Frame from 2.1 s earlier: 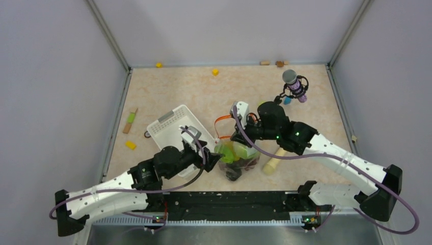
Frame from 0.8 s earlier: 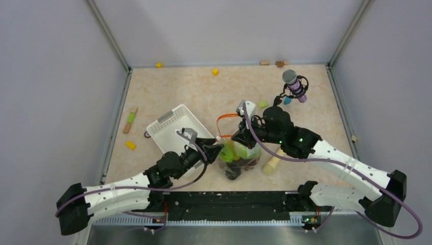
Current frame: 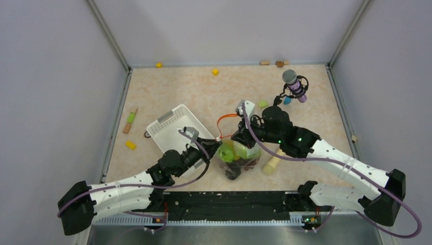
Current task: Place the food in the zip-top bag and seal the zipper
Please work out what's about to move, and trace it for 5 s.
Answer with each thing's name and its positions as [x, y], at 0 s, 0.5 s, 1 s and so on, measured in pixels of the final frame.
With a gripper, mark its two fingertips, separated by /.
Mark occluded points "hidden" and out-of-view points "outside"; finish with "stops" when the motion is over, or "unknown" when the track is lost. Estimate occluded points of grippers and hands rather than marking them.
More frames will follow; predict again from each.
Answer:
right gripper: [232, 137]/[234, 140] [231, 143]/[243, 149] [226, 143]/[237, 150] [221, 141]/[228, 147] [219, 142]/[225, 146] [221, 140]/[225, 143] [226, 135]/[229, 137] [228, 136]/[231, 138] [229, 137]/[233, 139] stops

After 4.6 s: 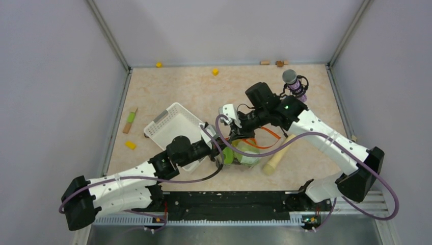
clear zip-top bag of food with orange zipper: [247, 148] [241, 150] [234, 152] [228, 150] [225, 148] [225, 147] [227, 146] [234, 144] [249, 138] [252, 134] [258, 128]
cream-colored tapered stick: [278, 156] [278, 156] [278, 156] [278, 156] [278, 156] [278, 156] [278, 156] [278, 156] [281, 156] [286, 160] [284, 156]
left gripper: [220, 134]/[228, 146] [220, 140]/[223, 145] [218, 143]/[219, 145] [210, 143]/[212, 145] [206, 143]/[208, 145] [205, 143]/[207, 145] [205, 137]/[215, 148] [202, 132]/[219, 145] [197, 130]/[216, 138] [191, 133]/[208, 137] [162, 124]/[178, 129]
right gripper: [229, 138]/[233, 139] [233, 137]/[236, 138] [235, 134]/[238, 136] [238, 128]/[241, 130] [243, 123]/[245, 126] [247, 121]/[249, 123] [249, 120]/[251, 123] [260, 122]/[263, 124] [281, 125]/[284, 127] [277, 137]/[288, 140] [291, 134]/[303, 139]

